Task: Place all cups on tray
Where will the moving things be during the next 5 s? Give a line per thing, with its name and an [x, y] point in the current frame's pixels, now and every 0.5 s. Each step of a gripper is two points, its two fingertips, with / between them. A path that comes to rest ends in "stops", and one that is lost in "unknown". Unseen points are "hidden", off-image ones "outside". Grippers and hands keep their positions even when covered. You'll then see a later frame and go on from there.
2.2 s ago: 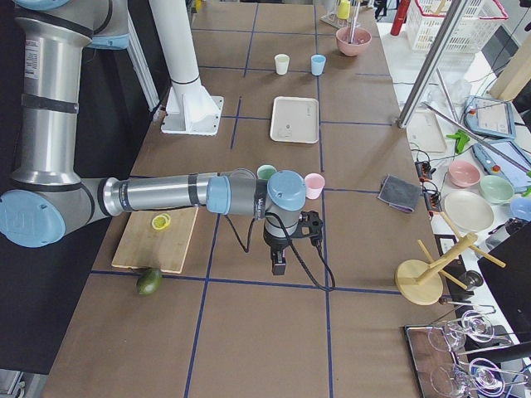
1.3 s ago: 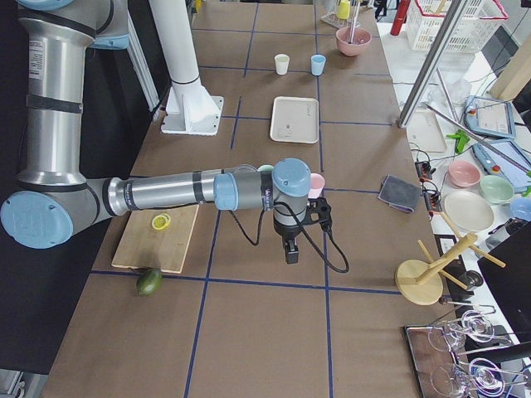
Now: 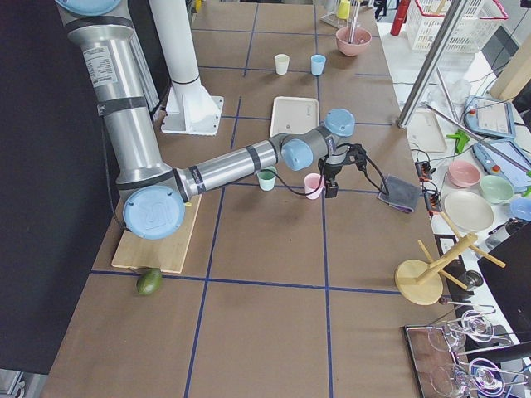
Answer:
pink cup: [314, 186] [314, 186] [314, 183] [317, 174] [318, 163] [315, 136] [311, 128] stops
robot's left gripper: outside outside outside outside outside outside outside outside outside/[305, 0] [310, 2]/[308, 10] [297, 27]/[298, 35]
robot's right gripper: [324, 172]/[329, 192] [319, 179]/[325, 198] [314, 184]/[319, 201] [316, 188]/[317, 192] [321, 168]/[321, 169] [311, 136]/[311, 136] [306, 130]/[306, 131] [307, 131]/[305, 136] [316, 127]/[313, 143] [324, 152]/[326, 170] [317, 192]/[325, 213]

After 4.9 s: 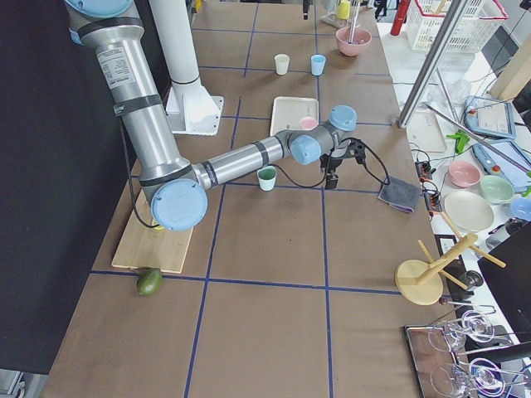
cream cup: [282, 64] [282, 64] [282, 64] [282, 64] [281, 64] [283, 71] [285, 85] [285, 94] stops
robot's left gripper: [302, 20]/[301, 28] [288, 41]/[290, 49] [280, 50]/[282, 58] [278, 54]/[281, 61] [279, 60]/[279, 61] [283, 61]/[283, 62] [284, 80]/[284, 81] [282, 91]/[283, 91] [280, 89]/[282, 92] [279, 65]/[284, 75] [281, 50]/[283, 60]
robot's right gripper: [320, 182]/[327, 203] [313, 202]/[321, 224] [313, 202]/[321, 224] [312, 202]/[321, 224] [312, 203]/[321, 224] [312, 202]/[321, 224] [312, 202]/[321, 224] [313, 201]/[321, 223] [312, 198]/[320, 220] [309, 183]/[314, 205] [288, 167]/[289, 188]

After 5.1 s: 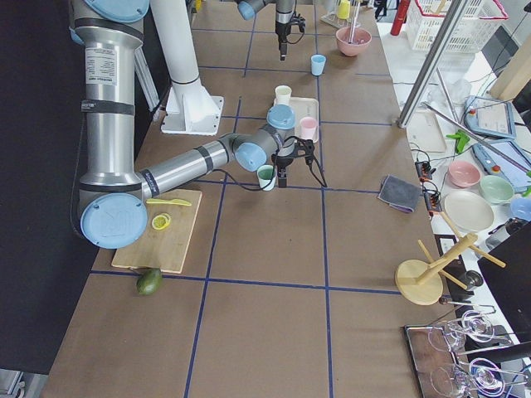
green cup: [266, 177] [267, 177] [269, 172] [273, 157] [276, 141] [279, 133] [280, 130] stops
robot's left gripper: [281, 50]/[283, 59] [281, 49]/[283, 59] [281, 50]/[283, 59] [281, 50]/[283, 59] [281, 50]/[283, 59] [281, 50]/[283, 60] [281, 50]/[282, 59] [281, 50]/[283, 59] [283, 48]/[284, 58] [291, 41]/[292, 50] [303, 30]/[304, 40]
robot's right gripper: [284, 167]/[284, 187] [269, 173]/[269, 192] [263, 176]/[263, 193] [266, 178]/[267, 179] [274, 154]/[274, 155] [278, 128]/[278, 128] [279, 128]/[279, 129] [285, 124]/[281, 133] [294, 120]/[290, 135] [301, 146]/[301, 164] [299, 187]/[305, 209]

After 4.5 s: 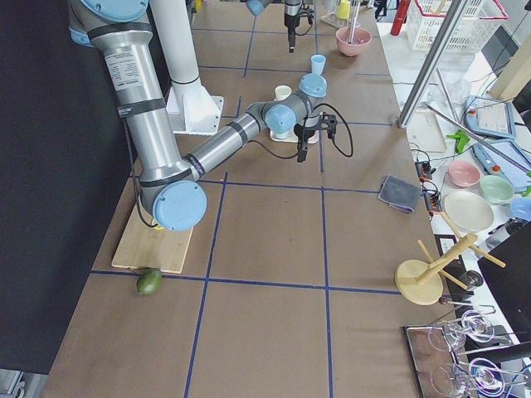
blue cup: [318, 65] [318, 65] [318, 65] [318, 65] [318, 65] [318, 65] [320, 67] [322, 68] [317, 79] [312, 90] [309, 98]
robot's left gripper: [291, 42]/[292, 51] [302, 31]/[303, 40] [313, 29]/[314, 38] [321, 37]/[324, 45] [317, 46]/[320, 54] [314, 53]/[317, 61] [316, 59]/[317, 60] [320, 63]/[320, 64] [314, 80]/[315, 80] [308, 90]/[308, 90] [304, 87]/[309, 93]
robot's right gripper: [300, 142]/[300, 161] [300, 183]/[305, 205] [289, 209]/[298, 233] stops

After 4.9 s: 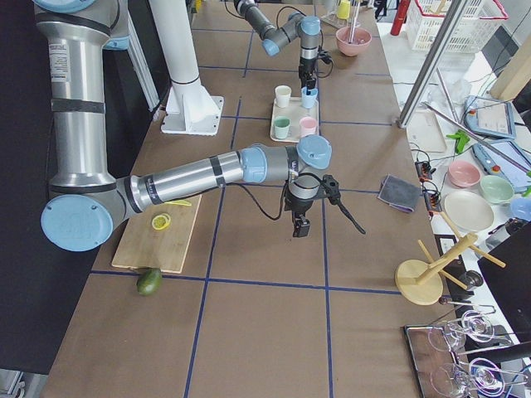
robot's left gripper: [304, 88]/[309, 93] [302, 74]/[308, 83] [305, 41]/[306, 49] [308, 5]/[305, 12] outside/[297, 2] outside/[293, 3] stops
robot's right gripper: [288, 211]/[296, 235] [288, 212]/[296, 236] [287, 214]/[295, 238] [288, 216]/[295, 241] [286, 218]/[292, 243] [283, 219]/[290, 244] [283, 219]/[289, 244] [283, 219]/[289, 244] [276, 227]/[281, 253] [264, 243]/[265, 272] [264, 244]/[264, 273]

